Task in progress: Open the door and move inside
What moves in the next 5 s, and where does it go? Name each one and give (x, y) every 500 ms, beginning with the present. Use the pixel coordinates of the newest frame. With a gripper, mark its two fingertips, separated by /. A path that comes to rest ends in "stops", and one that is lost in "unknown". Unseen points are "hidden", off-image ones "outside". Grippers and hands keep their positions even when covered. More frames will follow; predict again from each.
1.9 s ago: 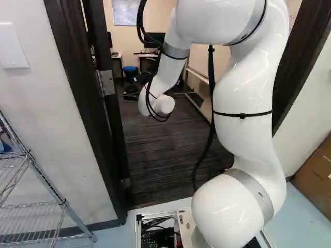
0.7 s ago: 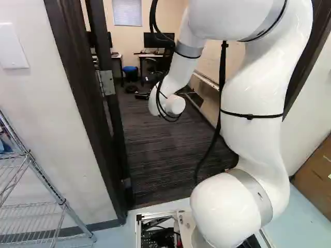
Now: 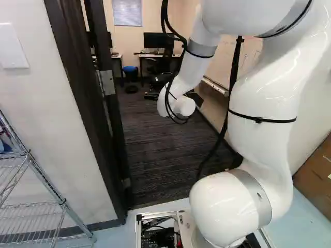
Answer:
robot's right gripper: (146, 92)/(164, 88) (148, 93)/(166, 89) (153, 96)/(172, 92) (161, 101)/(182, 99) (168, 108)/(189, 106) (171, 112)/(193, 111) stops

